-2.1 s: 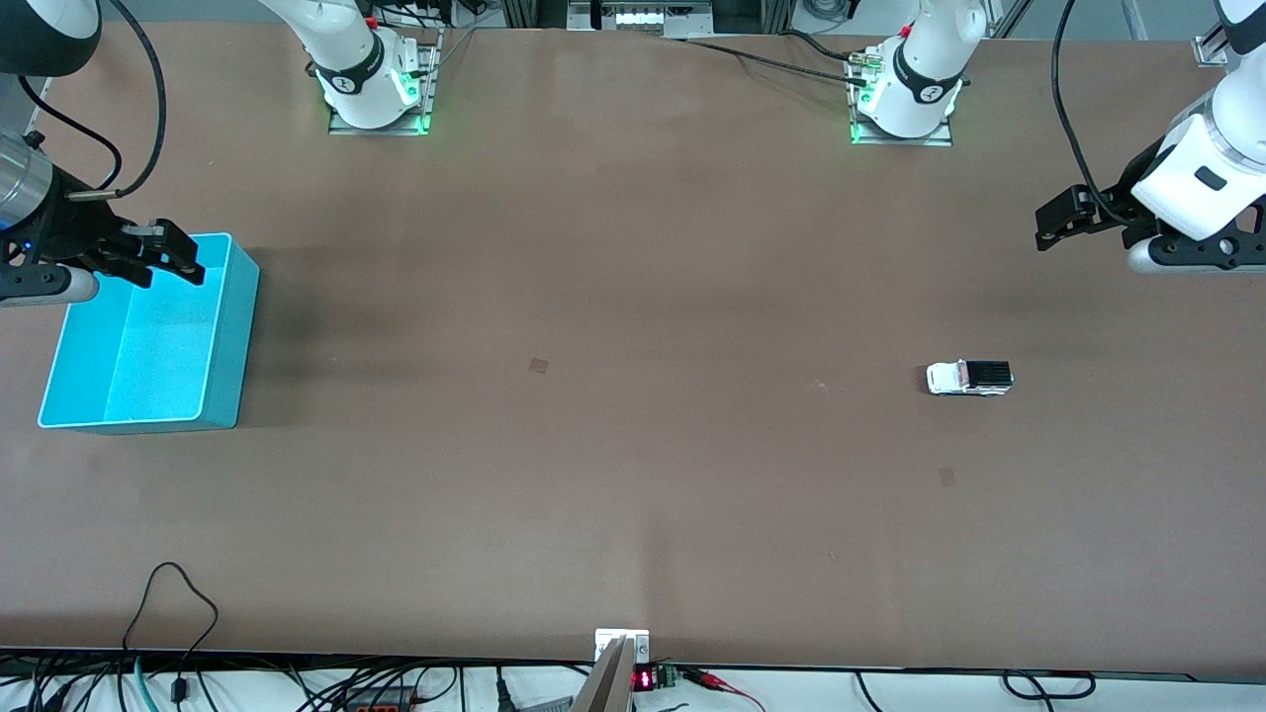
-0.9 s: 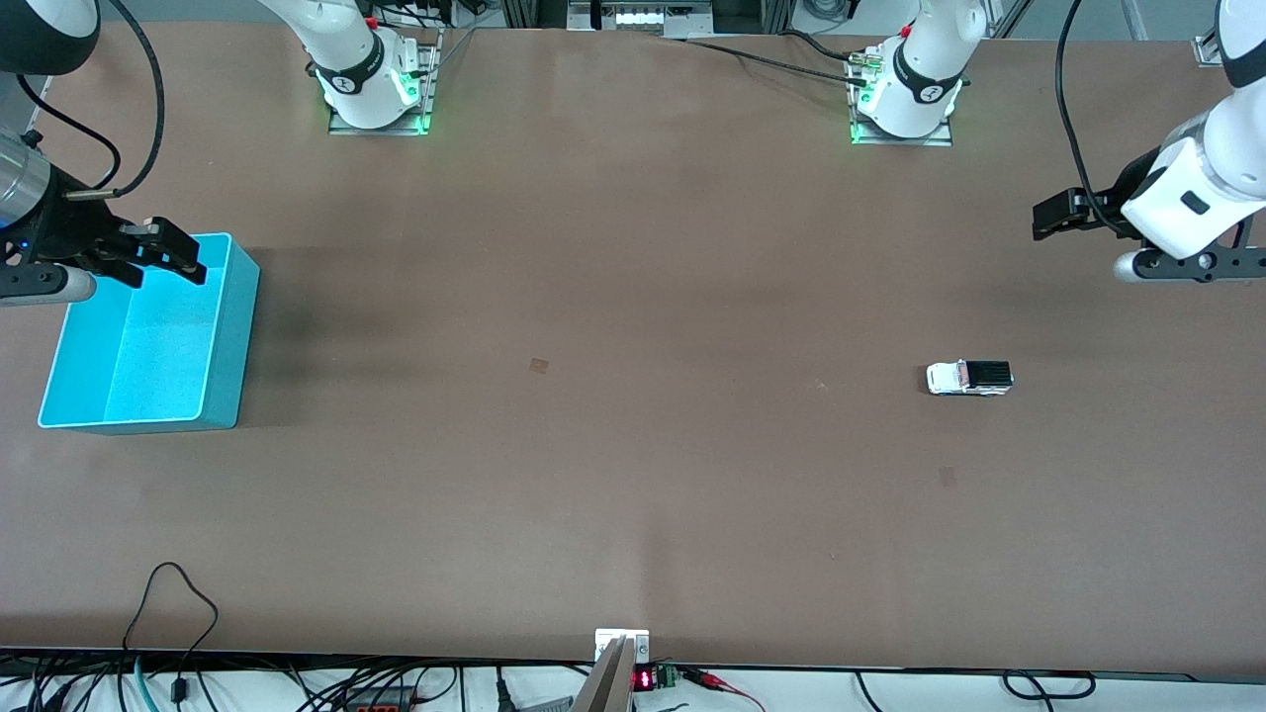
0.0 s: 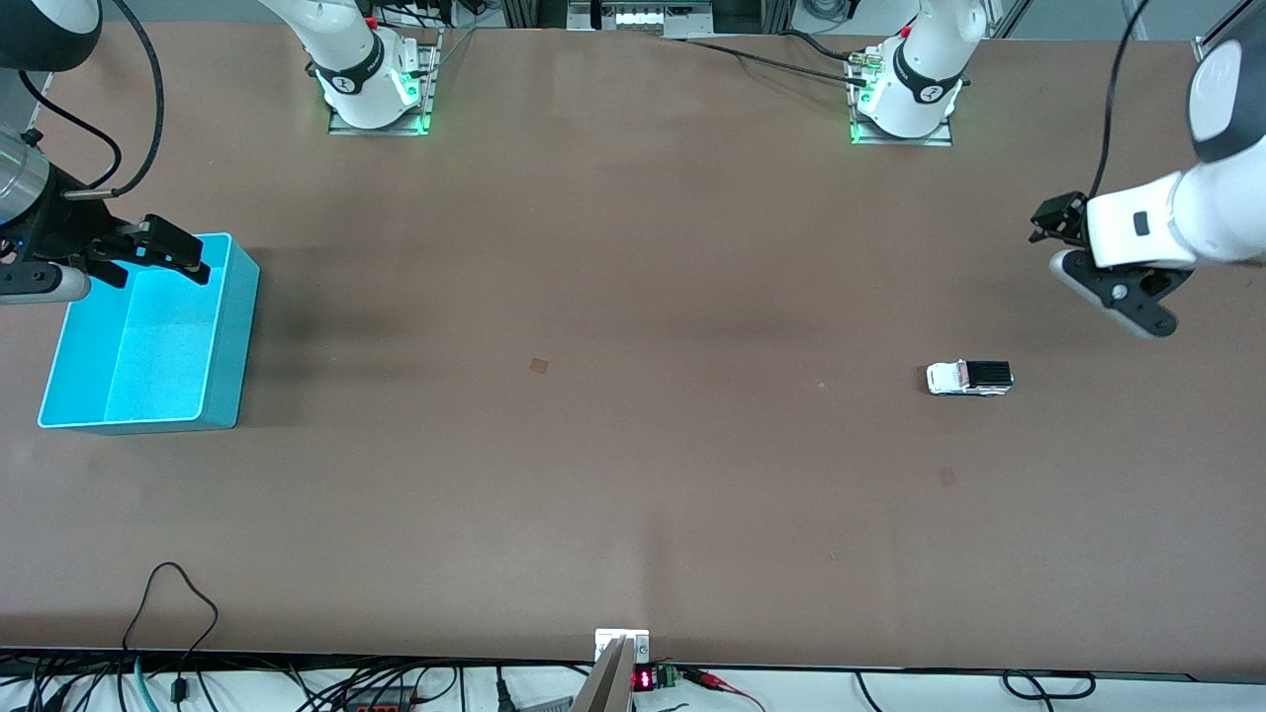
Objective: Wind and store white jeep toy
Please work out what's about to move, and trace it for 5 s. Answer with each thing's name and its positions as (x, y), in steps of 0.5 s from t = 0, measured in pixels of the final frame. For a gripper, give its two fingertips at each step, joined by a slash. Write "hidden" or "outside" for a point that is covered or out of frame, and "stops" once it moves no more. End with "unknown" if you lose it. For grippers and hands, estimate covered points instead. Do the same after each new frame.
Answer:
white jeep toy: (969, 378) (969, 378) (969, 378) (969, 378) (969, 378) (967, 378) (974, 378) (1013, 378) (1068, 376) (1102, 372) (1096, 369)
robot's left gripper: (1038, 237)/(1096, 279) (1031, 288)/(1067, 341) (996, 314)/(1018, 365) (983, 343)/(998, 392) (973, 352)/(985, 396) (971, 364)/(976, 390) (973, 364)/(977, 390) (1018, 366)/(1023, 391) (1076, 363)/(1082, 389) (1111, 360)/(1118, 386) (1098, 342)/(1106, 381)
robot's right gripper: (127, 280)/(202, 277) (129, 280)/(204, 277) (148, 276)/(222, 275) (163, 273)/(238, 275) (157, 274)/(232, 277) (157, 276)/(231, 279) (150, 278)/(224, 281) stops

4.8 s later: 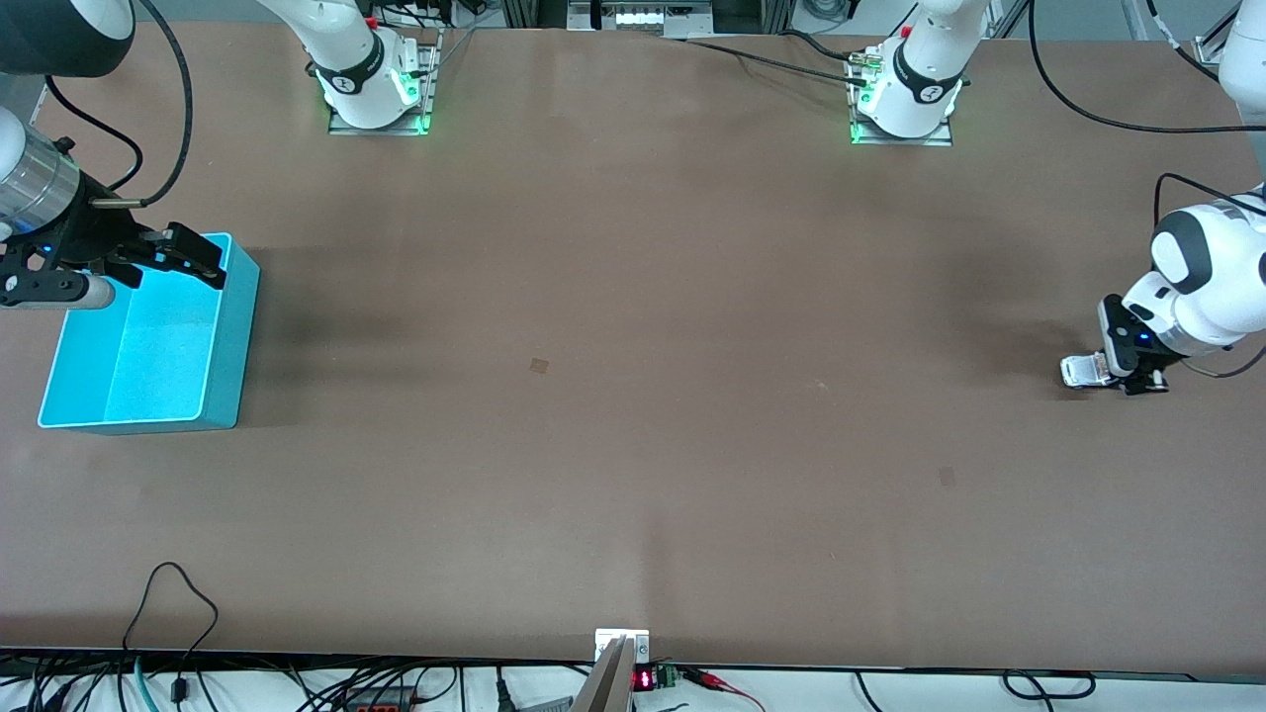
white jeep toy: (1104, 370) (1080, 368) (1031, 370) (917, 372) (769, 375) (622, 378) (482, 379) (359, 380) (309, 380) (277, 380) (277, 380)
robot's left gripper: (1107, 355)/(1114, 384) (1104, 335)/(1110, 384) (1128, 336)/(1138, 392) (1087, 316)/(1111, 374) (1064, 291)/(1107, 344) (1047, 269)/(1116, 306) (1053, 277)/(1130, 284) (1067, 271)/(1143, 274) (1067, 262)/(1144, 266) (1057, 259)/(1133, 264) (1057, 255)/(1133, 260)
robot's right gripper: (142, 281)/(218, 282) (142, 281)/(218, 282) (142, 281)/(218, 282) (149, 285)/(224, 286) (149, 286)/(224, 287) (150, 287)/(225, 288) (145, 296)/(221, 284) (143, 314)/(212, 274) (150, 336)/(201, 282) (190, 363)/(224, 307) (239, 401)/(265, 350)

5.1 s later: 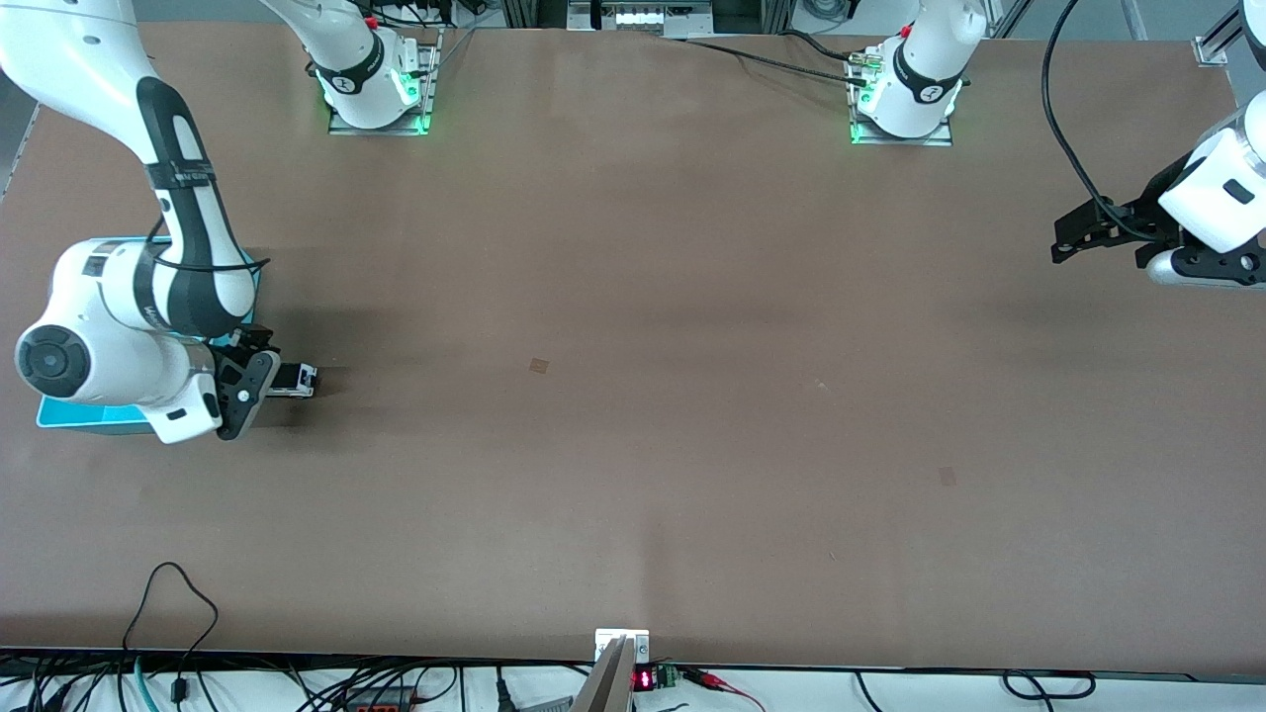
white jeep toy: (277, 380) (277, 380) (277, 380) (275, 386) (254, 395) (233, 403) (178, 362) (144, 322) (155, 317) (174, 314) (180, 311)
robot's right gripper: (246, 401)/(271, 351) (266, 407)/(288, 358) (269, 402)/(290, 354) (274, 402)/(284, 375) (281, 432)/(292, 404) (229, 433)/(251, 405) (154, 369)/(187, 355) (120, 327)/(151, 321) (137, 331)/(166, 327) (159, 320)/(186, 319) (168, 318)/(194, 317)

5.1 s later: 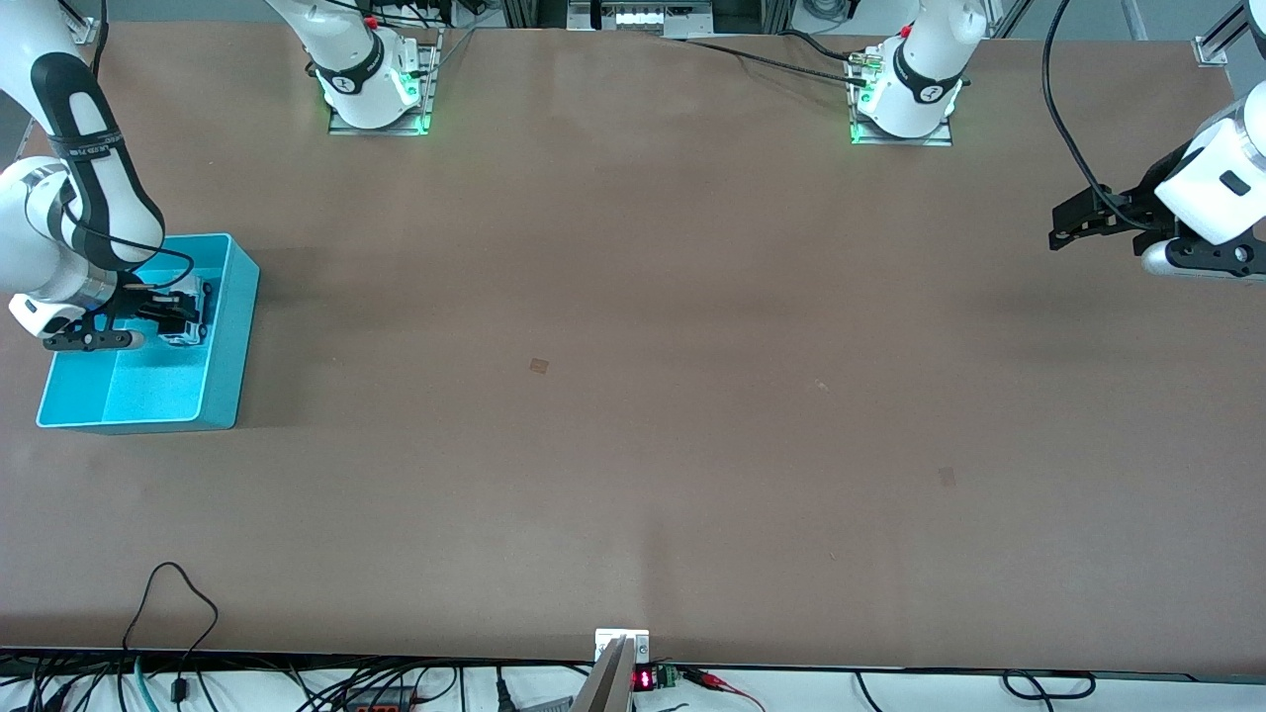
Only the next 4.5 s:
robot's right gripper: (167, 318)/(194, 316) (143, 324)/(194, 321) (102, 337)/(160, 329) (82, 348)/(149, 332) (104, 349)/(173, 328) (99, 328)/(172, 306) (88, 298)/(165, 281) (80, 273)/(159, 259) (65, 256)/(147, 244) (90, 242)/(172, 234)

